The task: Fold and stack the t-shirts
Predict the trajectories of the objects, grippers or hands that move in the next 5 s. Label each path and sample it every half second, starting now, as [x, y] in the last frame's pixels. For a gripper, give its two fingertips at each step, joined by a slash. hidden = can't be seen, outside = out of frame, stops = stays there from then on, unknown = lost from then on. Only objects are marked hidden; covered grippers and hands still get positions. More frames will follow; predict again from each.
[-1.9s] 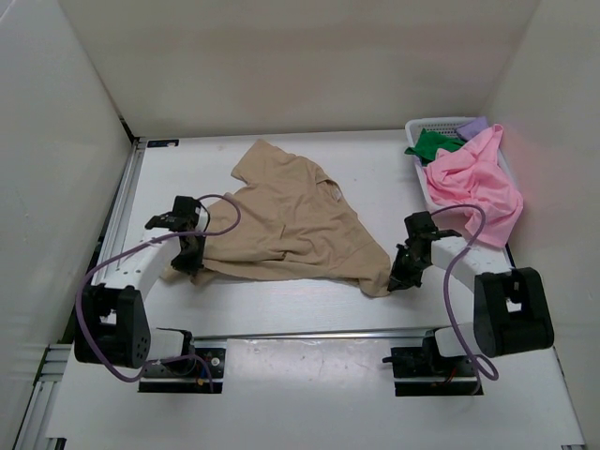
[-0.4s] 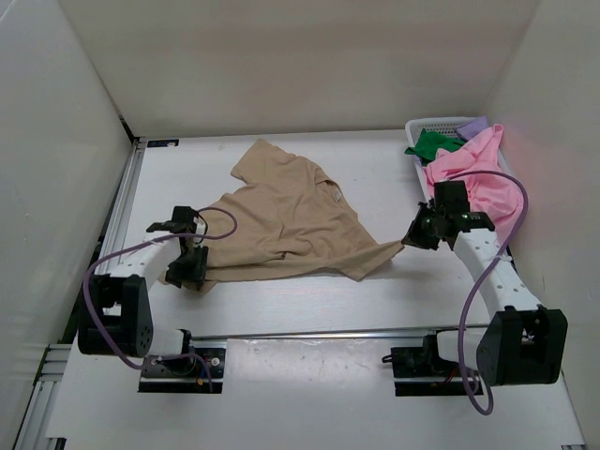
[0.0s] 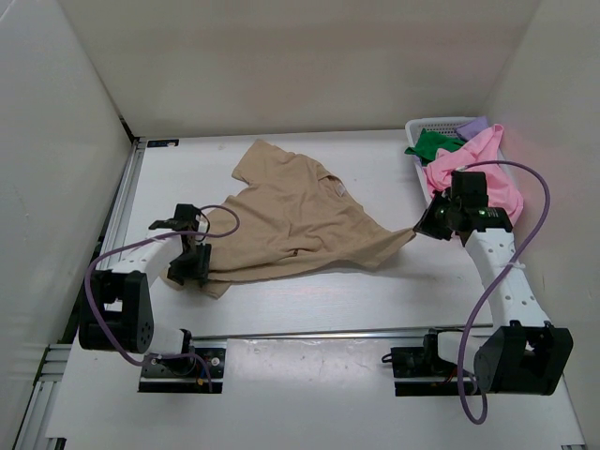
tan t-shirt: [284, 222] [284, 222] [271, 195] [285, 184] [294, 204] [272, 248] [276, 232] [272, 228] stops
robot's left gripper: [184, 283]/[201, 285] [204, 286]/[204, 286] [180, 160]/[180, 160] [141, 85]/[141, 85] [172, 260]/[172, 260] [164, 299]/[164, 299] [153, 264]/[153, 264] [155, 262]/[155, 262] [153, 254]/[157, 254] [128, 263]/[154, 257] [158, 288]/[168, 286]
robot's right gripper: [415, 228]/[415, 228] [414, 230]/[414, 230] [401, 131]/[401, 131] [438, 92]/[438, 92] [379, 280]/[379, 280] [379, 292]/[379, 292] [371, 231]/[371, 231] [362, 206]/[362, 206] [359, 208]/[359, 208] [360, 225]/[385, 230] [365, 269]/[377, 273]

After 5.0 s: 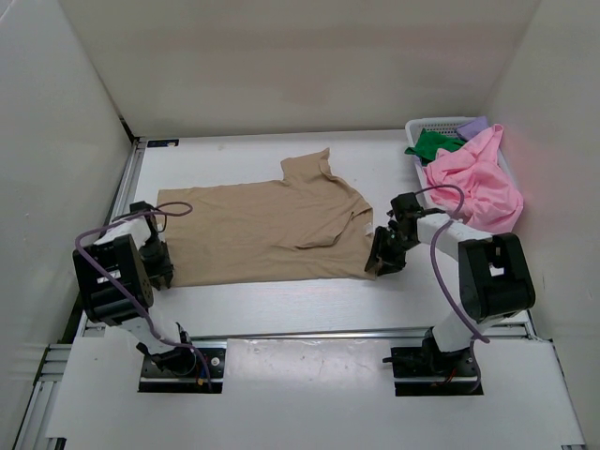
tan t-shirt: [269, 228] [270, 242] [273, 253] [274, 257] stops
robot's left gripper: [159, 288]/[168, 286] [154, 297]/[154, 297] [147, 225]/[178, 228] [328, 255]/[343, 278] [333, 260]/[338, 267] [289, 226]/[301, 238] [311, 236]/[325, 251] [265, 232]/[285, 247] [145, 301]/[177, 296] [160, 308]/[172, 302] [159, 317]/[160, 317]
robot's right gripper: [365, 269]/[377, 273] [378, 293]/[378, 293] [382, 315]/[382, 315] [381, 315]/[381, 315] [381, 316]/[381, 316] [381, 316]/[381, 316] [381, 316]/[381, 316] [382, 315]/[382, 315] [385, 312]/[385, 312] [386, 310]/[386, 310] [391, 311]/[391, 311]

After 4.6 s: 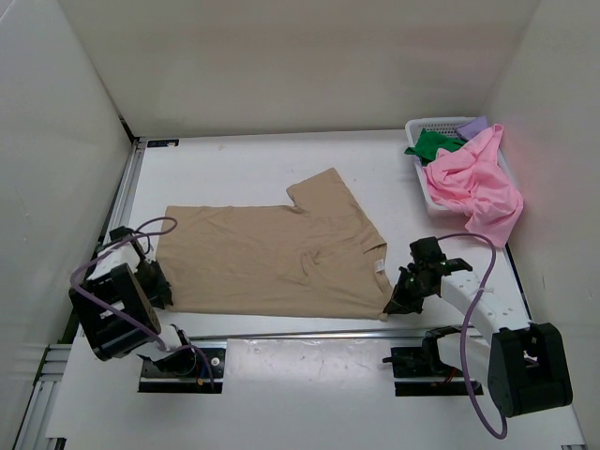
tan t-shirt: [274, 257] [273, 262] [272, 267] [272, 269] [272, 269] [272, 270] [271, 272] [272, 284] [272, 290] stops
robot's left gripper: [164, 306]/[170, 303] [156, 322]/[161, 319] [87, 287]/[118, 270] [130, 236]/[156, 226] [147, 229]/[173, 221] [164, 224]/[165, 224] [164, 226]/[164, 226] [158, 252]/[158, 252] [151, 260]/[151, 260] [146, 271]/[147, 271] [131, 270]/[154, 262]
robot's right gripper: [386, 311]/[386, 311] [392, 311]/[392, 311] [380, 238]/[406, 250] [333, 178]/[352, 186] [319, 182]/[326, 185] [327, 194]/[327, 194] [327, 198]/[327, 198] [360, 248]/[360, 248] [370, 276]/[370, 276] [370, 288]/[370, 288] [369, 288]/[369, 288]

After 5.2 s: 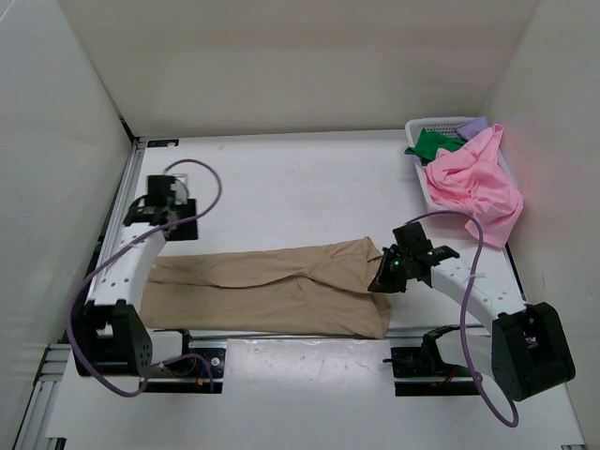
tan t-shirt: [270, 292] [269, 293] [267, 295] [266, 298] [265, 300] [265, 300] [270, 292] [275, 284] stops
robot's left gripper: [170, 237]/[192, 236] [203, 271]/[220, 277] [179, 281]/[199, 287] [161, 295]/[178, 296] [156, 286]/[187, 283] [121, 281]/[151, 270] [122, 268]/[150, 257] [143, 275]/[158, 269] [157, 277]/[160, 276] [155, 277]/[162, 274] [155, 271]/[160, 270]
robot's right gripper: [369, 288]/[369, 288] [370, 288]/[370, 288] [372, 293]/[372, 293] [370, 293]/[370, 293] [362, 297]/[371, 299] [357, 255]/[377, 260] [354, 249]/[354, 249] [361, 231]/[363, 232] [362, 235]/[364, 236] [358, 238]/[362, 239] [357, 238]/[367, 241]

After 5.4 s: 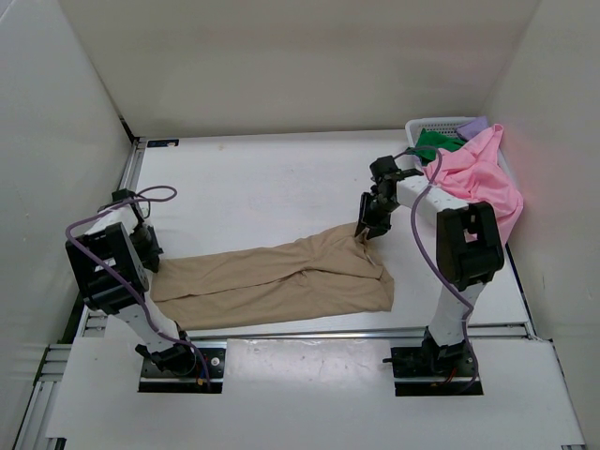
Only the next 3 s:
robot's left gripper: [156, 270]/[156, 270] [154, 257]/[154, 257] [146, 257]/[151, 256] [140, 262]/[146, 260] [139, 265]/[149, 262] [143, 271]/[153, 269] [143, 273]/[154, 271]
robot's right gripper: [356, 235]/[365, 238] [358, 238]/[360, 239] [363, 230]/[372, 233] [350, 244]/[350, 244] [326, 236]/[335, 236] [319, 235]/[329, 235] [323, 247]/[323, 247]

